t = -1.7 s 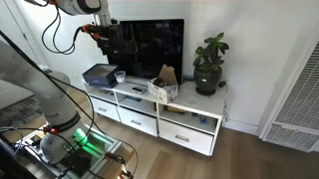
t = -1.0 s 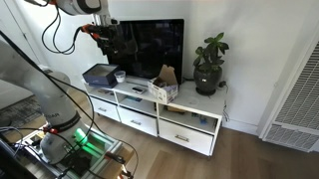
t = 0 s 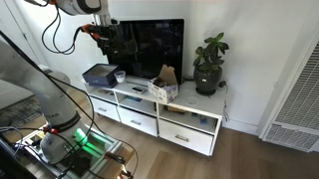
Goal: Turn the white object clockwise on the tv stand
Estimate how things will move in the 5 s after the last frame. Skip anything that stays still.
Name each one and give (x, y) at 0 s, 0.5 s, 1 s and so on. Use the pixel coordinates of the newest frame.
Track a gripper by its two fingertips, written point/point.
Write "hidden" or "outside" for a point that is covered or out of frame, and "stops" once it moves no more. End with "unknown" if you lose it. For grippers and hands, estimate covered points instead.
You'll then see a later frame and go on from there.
gripper: (116, 57)/(106, 55) (118, 57)/(108, 56) (128, 65)/(117, 67) (133, 70)/(123, 74) (134, 70)/(124, 74) (130, 76)/(121, 80) (136, 80)/(128, 84) (138, 84)/(130, 88) (140, 84)/(133, 88) (140, 85)/(133, 89) (141, 86)/(134, 91)

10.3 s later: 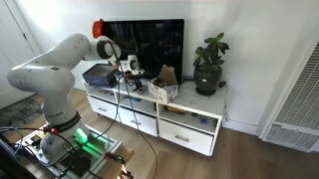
gripper: (141, 91)/(138, 89) (142, 91)/(141, 89) (143, 89)/(141, 86) (140, 85)/(137, 83) (139, 85)/(133, 85) (141, 87)/(133, 88) (142, 88)/(133, 90) (142, 92)/(133, 94) (141, 93)/(132, 96) (142, 95)/(134, 97) (144, 94)/(136, 96)

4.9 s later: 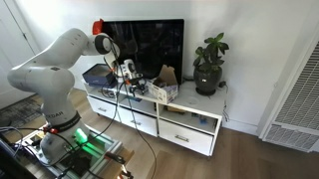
gripper: (144, 94)/(136, 96) (144, 94)/(136, 95) (142, 94)/(134, 93) (142, 92)/(136, 90) (139, 92)/(136, 88) (136, 90)/(136, 86) (135, 90)/(138, 86) (136, 89)/(140, 85) (136, 88)/(140, 84) (136, 84)/(138, 80) (135, 84)/(134, 81)

